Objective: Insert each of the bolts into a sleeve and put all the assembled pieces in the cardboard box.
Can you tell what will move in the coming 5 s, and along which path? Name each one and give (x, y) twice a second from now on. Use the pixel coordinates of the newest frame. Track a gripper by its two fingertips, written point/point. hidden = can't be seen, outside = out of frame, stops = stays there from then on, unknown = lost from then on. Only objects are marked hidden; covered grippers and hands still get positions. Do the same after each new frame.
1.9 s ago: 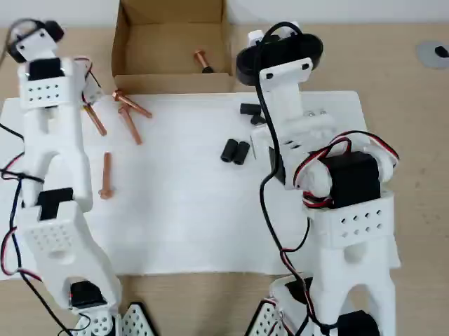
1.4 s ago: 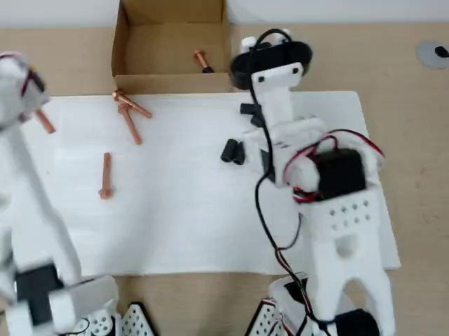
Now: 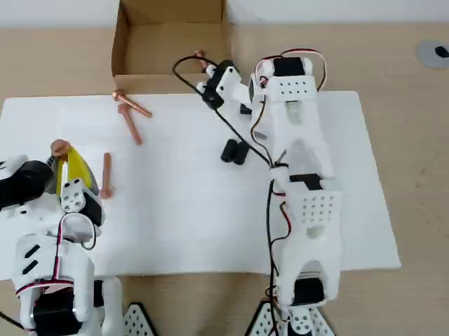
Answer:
copper bolt: (69, 160) (71, 161) (71, 162) (71, 162) (71, 162) (71, 162) (69, 161) (71, 158) (107, 155) (138, 162) (140, 179)
black sleeve: (250, 109) (250, 109) (250, 103) (249, 81) (248, 57) (244, 35) (243, 28) (243, 29) (244, 37) (247, 50) (251, 70)
left gripper: (57, 155)/(69, 146) (58, 156)/(71, 148) (58, 157)/(71, 148) (58, 157)/(71, 148) (58, 157)/(71, 148) (58, 157)/(71, 148) (56, 156)/(69, 148) (56, 151)/(71, 144) (92, 145)/(110, 140) (124, 148)/(142, 148) (125, 164)/(145, 166)
right gripper: (259, 135)/(274, 110) (260, 136)/(274, 114) (259, 130)/(271, 113) (261, 127)/(269, 115) (262, 118)/(270, 107) (267, 78)/(278, 66) (266, 66)/(285, 56) (258, 152)/(275, 145) (183, 187)/(198, 175) (150, 204)/(165, 188) (150, 205)/(165, 188)

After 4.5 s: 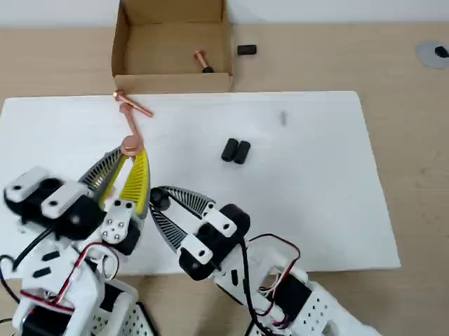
copper bolt: (138, 162) (140, 179) (142, 186) (155, 174) (152, 166) (153, 170) (147, 168) (140, 160) (147, 156) (149, 158) (151, 159)
black sleeve: (247, 50) (251, 70) (255, 89) stops
left gripper: (124, 148)/(142, 148) (125, 164)/(145, 166) (126, 171)/(147, 174) (140, 158)/(161, 160) (138, 152)/(156, 153) (139, 157)/(157, 159) (132, 154)/(152, 155) (125, 146)/(145, 146) (130, 142)/(150, 140) (133, 144)/(152, 143) (136, 146)/(155, 145)

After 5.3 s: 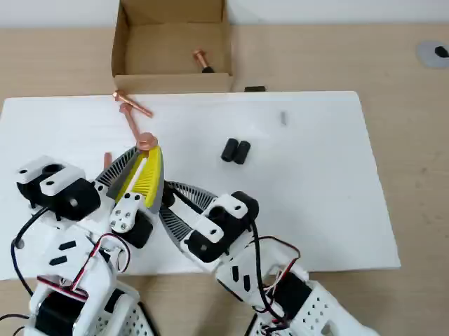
copper bolt: (153, 160) (156, 174) (171, 185) (192, 172) (201, 127) (199, 73) hidden hidden hidden hidden hidden
black sleeve: (164, 192) hidden (171, 186) (192, 170) (201, 127) (199, 74) hidden hidden hidden hidden hidden
left gripper: (140, 147)/(158, 146) (156, 162)/(179, 166) (141, 168)/(173, 173) (105, 161)/(135, 161) (79, 151)/(107, 142) (65, 154)/(91, 144) (37, 179)/(63, 171) (48, 192)/(74, 186) (50, 192)/(76, 185) (52, 186)/(78, 178) (52, 171)/(76, 160)
right gripper: (156, 198)/(171, 183) (155, 199)/(171, 183) (163, 190)/(179, 175) (182, 172)/(198, 159) (190, 130)/(208, 118) (176, 59)/(194, 49) (157, 17)/(170, 10) (178, 24)/(191, 18) (196, 38)/(212, 35) (197, 43)/(219, 40) (196, 39)/(224, 39)

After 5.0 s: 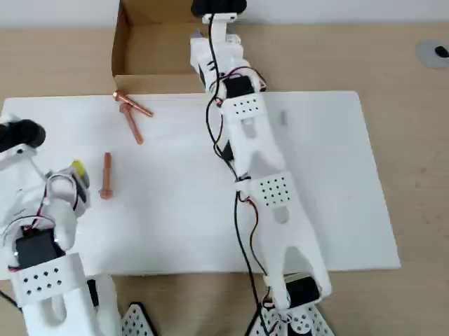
copper bolt: (130, 123) (130, 123) (130, 123) (130, 123) (130, 123) (129, 125) (128, 129) (123, 114) (120, 128) (117, 143) (114, 157)
left gripper: (52, 171)/(76, 160) (67, 139)/(90, 125) (114, 120)/(133, 103) (116, 126)/(135, 109) (119, 124)/(134, 113) (121, 124)/(132, 117) (121, 126)/(130, 121) (116, 110)/(125, 105) (114, 125)/(124, 122) (112, 140)/(123, 138) (109, 155)/(121, 155)
right gripper: (196, 39)/(224, 39) (246, 56)/(275, 55) (272, 63)/(300, 63) (272, 64)/(300, 64) (272, 64)/(300, 64) (273, 64)/(301, 64) (276, 64)/(304, 64) (276, 64)/(304, 64) (258, 94)/(286, 92) (241, 124)/(268, 119) (224, 153)/(250, 147)

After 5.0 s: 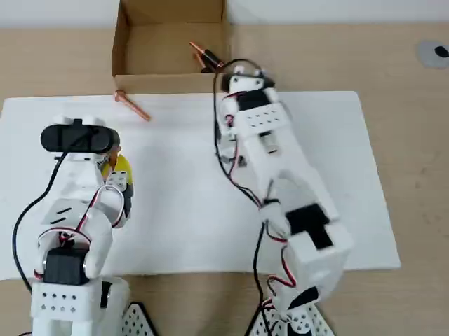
black sleeve: (241, 153) (241, 153) (260, 159) (301, 174) (336, 186) (372, 198) (408, 210) (444, 220) hidden hidden hidden
right gripper: (224, 153)/(250, 147) (223, 149)/(249, 144) (232, 148)/(257, 144) (231, 145)/(256, 142) (215, 147)/(243, 142) (215, 147)/(243, 142) (215, 147)/(243, 142) (217, 150)/(242, 145) (223, 149)/(242, 147) (227, 139)/(241, 140) (220, 101)/(235, 102)

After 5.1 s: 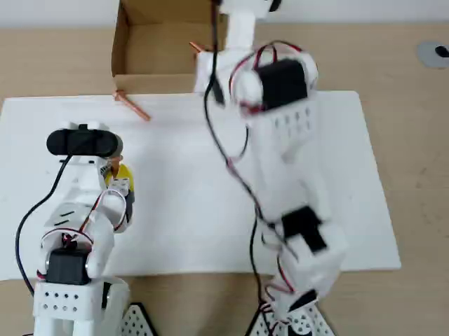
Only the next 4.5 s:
copper bolt: (116, 163) (112, 151) (97, 138) (116, 144) (119, 153) (127, 188) (128, 176) (129, 165) stops
black sleeve: hidden hidden hidden hidden hidden hidden hidden (445, 221) (424, 219) (404, 218)
black sleeve: hidden hidden (208, 129) (151, 171) (152, 178) (155, 183) (151, 188) (147, 193) stops
left gripper: (112, 164)/(123, 164) (106, 149)/(119, 148) (86, 133)/(102, 126) (104, 136)/(122, 130) (101, 146)/(122, 140) (109, 181)/(133, 178) (113, 170)/(132, 166) (116, 158)/(132, 155) stops
right gripper: (218, 94)/(234, 94) (211, 117)/(227, 113) (197, 135)/(215, 124) (140, 176)/(157, 161) (141, 183)/(157, 168) (145, 188)/(161, 173) (143, 195)/(156, 177) (141, 202)/(152, 182) stops

